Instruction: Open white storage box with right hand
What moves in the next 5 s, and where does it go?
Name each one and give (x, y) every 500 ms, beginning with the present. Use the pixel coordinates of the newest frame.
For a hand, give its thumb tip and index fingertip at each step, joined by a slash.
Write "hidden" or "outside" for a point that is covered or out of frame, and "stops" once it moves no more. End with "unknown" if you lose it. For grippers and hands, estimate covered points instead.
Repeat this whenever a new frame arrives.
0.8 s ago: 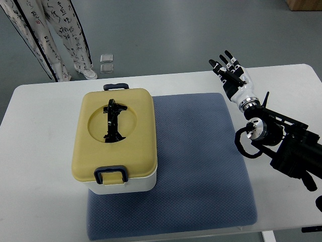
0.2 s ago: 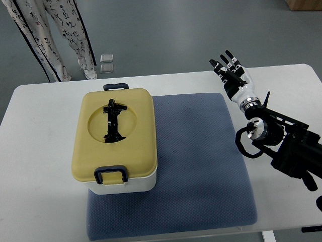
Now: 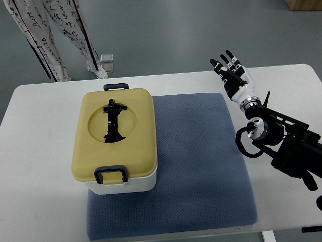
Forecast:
white and black robot hand: (222, 69)/(211, 60) (226, 69)/(215, 60) (226, 67)/(216, 59) (220, 63)/(211, 51) (187, 50)/(183, 18) (151, 67)/(128, 29) (125, 102)/(77, 74) (125, 126)/(72, 116) (133, 134)/(83, 133) (124, 126)/(97, 129) (120, 121)/(104, 127)

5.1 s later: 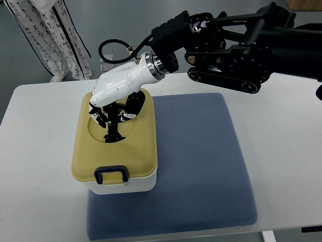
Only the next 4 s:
yellow box lid with black handle: (115, 133) (114, 127) (122, 105) (175, 98) (206, 103) (204, 123) (203, 125) stops
white and black robot hand: (120, 120)/(105, 127) (119, 112)/(105, 119) (129, 87)/(113, 91) (187, 82)/(173, 84) (220, 90)/(208, 90) (215, 113)/(202, 109) (210, 122)/(190, 102) (207, 96)/(197, 63) (207, 49)/(218, 11)

